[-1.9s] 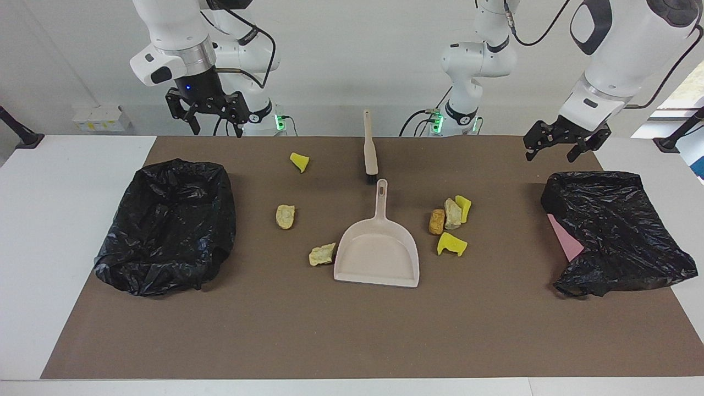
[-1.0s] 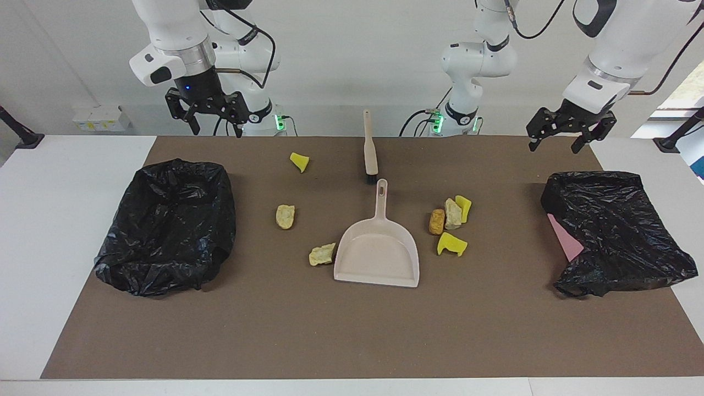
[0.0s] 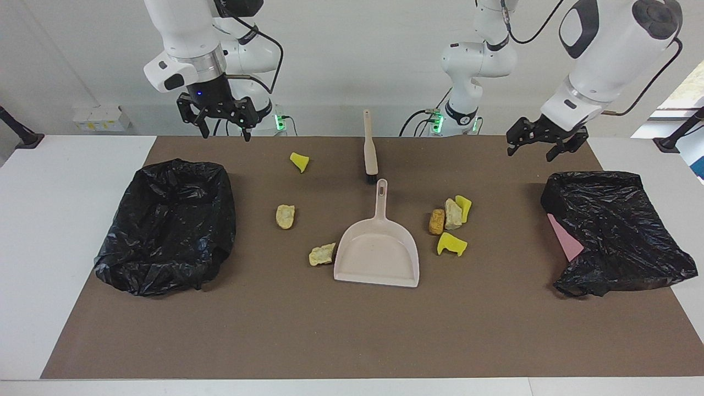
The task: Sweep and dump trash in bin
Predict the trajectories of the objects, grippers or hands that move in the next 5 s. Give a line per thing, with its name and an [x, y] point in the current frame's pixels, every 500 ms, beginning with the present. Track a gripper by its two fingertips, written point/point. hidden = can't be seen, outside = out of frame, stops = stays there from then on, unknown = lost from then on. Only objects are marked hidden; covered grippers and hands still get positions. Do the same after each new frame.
beige dustpan: [377, 249] [377, 249] [377, 249] [377, 249] [377, 249] [377, 249] [379, 253] [388, 256] [388, 256] [375, 239] [376, 228]
beige hand brush: [370, 152] [370, 152] [370, 152] hidden hidden hidden hidden [409, 173] [435, 179] [482, 197] [484, 202]
robot's left gripper: [493, 159]/[528, 166] [440, 165]/[470, 175] [411, 154]/[437, 165] [382, 137]/[406, 147] [360, 130]/[383, 139] [359, 134]/[380, 140] [369, 139]/[376, 141] [394, 148]/[401, 150] [432, 162]/[440, 163] [471, 177]/[478, 176] [476, 180]/[483, 179]
robot's right gripper: [214, 141]/[252, 143] [260, 166]/[296, 169] [321, 195]/[354, 197] [360, 199]/[390, 202] [366, 204]/[392, 206] [372, 206]/[387, 207] [372, 209]/[382, 209] [367, 215]/[376, 212] [349, 226]/[357, 220] [328, 225]/[332, 217] [328, 229]/[328, 220]

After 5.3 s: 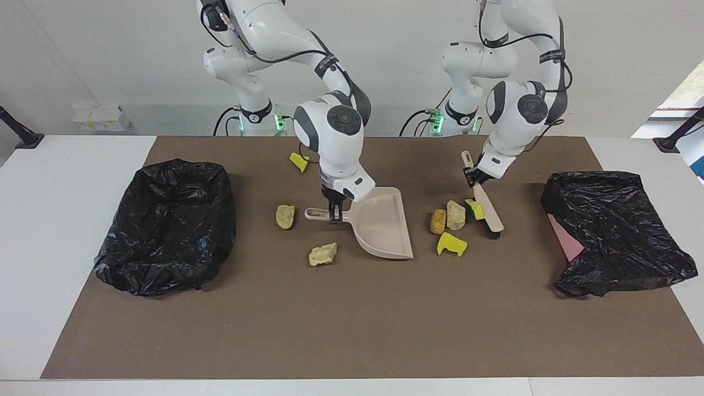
beige hand brush: [485, 205] [454, 211] [426, 203] [399, 197] [408, 200] [436, 204] [436, 210] [413, 206] [428, 212] [429, 208] [415, 193]
orange-brown bread roll: [438, 221] [416, 225] [387, 228] [364, 231] stops
ridged pale pastry piece: [455, 215] [432, 218] [396, 215] [368, 213] stops
oblong yellow sponge piece: [474, 209] [445, 214] [414, 209] [384, 205] stops
notched yellow sponge piece: [452, 244] [439, 244] [413, 241] [390, 239] [392, 239] [405, 238] [406, 238] [388, 232] stops
robot's left gripper: [469, 187]/[476, 186] [444, 193]/[452, 193] [417, 186]/[424, 187] [390, 181]/[397, 183] [416, 185]/[423, 186] [430, 186]/[437, 186] [417, 193]/[424, 193] [403, 187]/[410, 188] [422, 195]/[429, 195] [422, 192]/[430, 192] [407, 176]/[414, 176]

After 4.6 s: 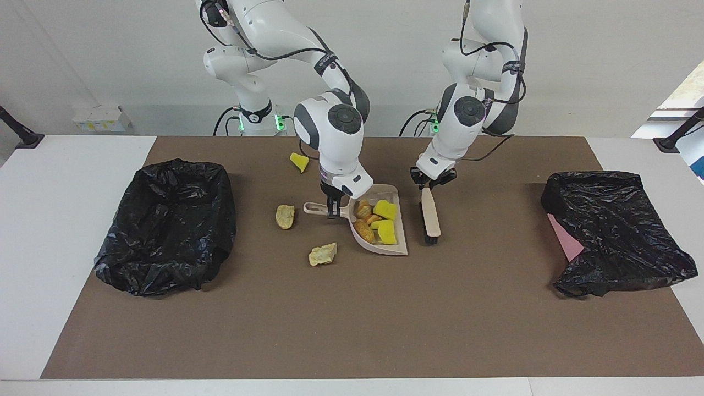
beige dustpan: [373, 219] [373, 219] [373, 219] [373, 219] [357, 216] [275, 200] [231, 195] [165, 197] [150, 197] [148, 194] [139, 191]
beige hand brush: [429, 207] [413, 191] [414, 190] [416, 191] [418, 191] [413, 188] [404, 179] [391, 169] stops
orange-brown bread roll: [364, 231] [364, 231] [364, 231] [364, 231] [347, 228] [262, 214] [218, 209] [141, 204] [132, 201] [149, 217] [156, 228]
ridged pale pastry piece: [366, 212] [366, 212] [366, 212] [366, 212] [350, 209] [270, 193] [230, 189] [165, 189] [159, 189] [176, 201] [185, 208]
oblong yellow sponge piece: [384, 209] [384, 209] [384, 209] [384, 209] [369, 205] [293, 188] [253, 183] [187, 189] [176, 197] [191, 210] [197, 215]
notched yellow sponge piece: [385, 231] [385, 231] [385, 231] [385, 231] [369, 228] [288, 214] [245, 210] [167, 215] [148, 216] [170, 232] [178, 240]
robot's left gripper: [420, 190]/[428, 190] [406, 174]/[413, 175] [408, 174]/[416, 174] [409, 174]/[416, 174] [411, 175]/[418, 175] [403, 170]/[410, 170] [384, 156]/[391, 155] [379, 157]/[395, 157] [403, 175]/[431, 177] [444, 189]/[474, 191] [491, 190]/[523, 192]
robot's right gripper: [331, 218]/[331, 209] [331, 218]/[331, 209] [331, 217]/[331, 209] [331, 217]/[331, 209] [318, 216]/[318, 207] [221, 196]/[224, 187] [123, 179]/[130, 170] [105, 160]/[116, 153] [110, 153]/[122, 148] [106, 150]/[118, 144] [88, 141]/[101, 136]

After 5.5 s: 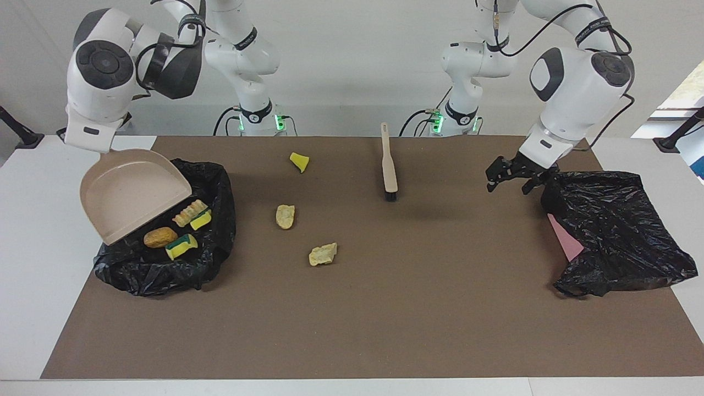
beige dustpan: [131, 189] [190, 208] [274, 234] [349, 256] [395, 268] [399, 265] stops
robot's left gripper: [524, 187]/[558, 187] [531, 177]/[567, 177] [530, 177]/[566, 177] [529, 173]/[564, 173] [530, 169]/[565, 170] [530, 171]/[566, 172] [526, 172]/[562, 174] [484, 195]/[520, 201] [433, 218]/[466, 223] [395, 219]/[426, 223] [393, 221]/[409, 223]
robot's right gripper: [103, 136]/[116, 131] [181, 163]/[193, 160] [271, 193]/[282, 191] [342, 210]/[353, 209] [383, 222]/[394, 222] [392, 220]/[402, 220] [382, 218]/[410, 219] [381, 170]/[411, 170] [376, 142]/[403, 142] [375, 144]/[396, 144] [382, 144]/[391, 144]

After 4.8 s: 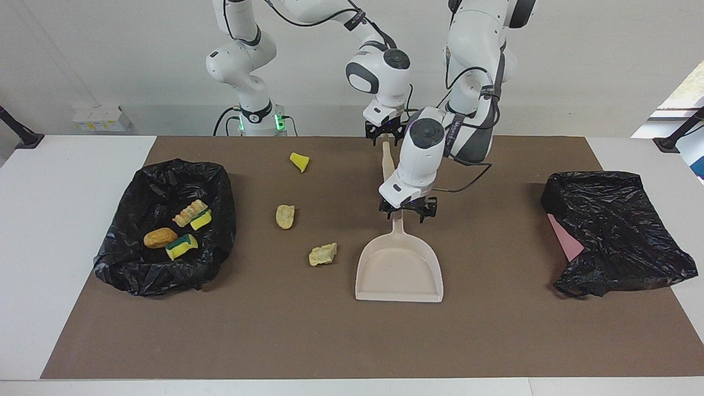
beige dustpan: [398, 265] [406, 267] [420, 264] [460, 253] [467, 241] [459, 215] [448, 210] [426, 209] [409, 211] [409, 216] [410, 218]
beige hand brush: [388, 168] [387, 166] [375, 160] [333, 142] [313, 140] [304, 138] [307, 154] [310, 190] [317, 219] [299, 224] [281, 224]
yellow sponge wedge: [299, 162] [299, 162] [299, 162] [299, 162] [299, 162] [301, 163] [309, 173] [317, 204] [326, 232] [318, 235] [307, 235]
small pale bread chunk: [285, 216] [285, 216] [285, 216] [285, 216] [285, 216] [285, 216] [285, 216] [284, 227] [277, 249] [279, 243] [284, 248]
robot's left gripper: [387, 218]/[413, 221] [402, 222]/[412, 223] [446, 212]/[456, 215] [489, 206]/[499, 213] [512, 207]/[519, 216] [511, 207]/[513, 217] [494, 205]/[495, 213] [469, 202]/[471, 210] [450, 200]/[453, 208] stops
robot's right gripper: [377, 144]/[395, 144] [383, 143]/[390, 143] [368, 130]/[375, 131] [342, 118]/[348, 123] [331, 115]/[335, 121] [327, 120]/[331, 125] [331, 134]/[335, 139] [332, 168]/[336, 172] [340, 196]/[345, 200] [322, 193]/[329, 197] [277, 191]/[285, 194]

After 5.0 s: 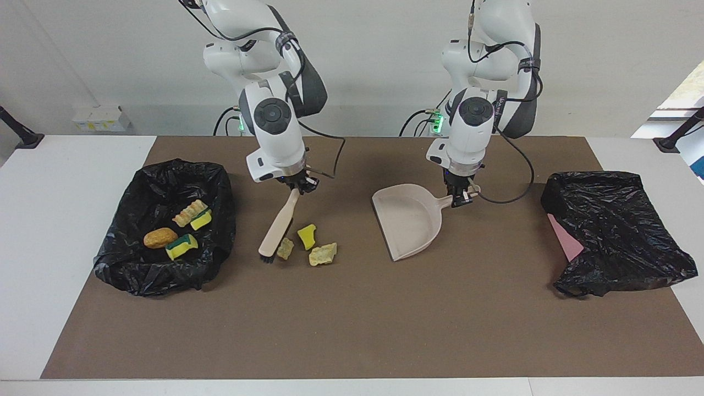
beige hand brush: [280, 224] [268, 227] [309, 230] [337, 215] [375, 191] [363, 205] [352, 220] [358, 238] [387, 208] [382, 201] [378, 201]
yellow sponge wedge: [307, 235] [307, 235] [326, 233] [352, 226] [390, 215] [386, 215] [382, 215] [380, 218] [407, 205] stops
small pale bread chunk: [284, 249] [284, 246] [323, 252] [343, 247] [369, 238] [370, 238] [371, 239] [374, 237] [404, 216] stops
pale yellow bread chunk: [322, 254] [322, 254] [344, 259] [357, 263] [372, 267] [372, 267] [372, 267] [381, 261] [415, 234] stops
robot's left gripper: [448, 198]/[452, 206] [446, 197]/[451, 204] [446, 197]/[451, 204] [447, 198]/[452, 205] [454, 202]/[458, 209] [456, 203]/[460, 210] [454, 201]/[460, 207] [450, 198]/[456, 204] [450, 201]/[456, 207] [456, 206]/[461, 213] [482, 211]/[488, 219]
robot's right gripper: [276, 192]/[284, 194] [269, 193]/[277, 194] [313, 198]/[321, 198] [359, 178]/[366, 178] [373, 160]/[381, 160] [358, 170]/[367, 169] [327, 216]/[335, 214] [339, 215]/[346, 213] [368, 183]/[375, 181] [362, 174]/[370, 172] [349, 154]/[357, 153]

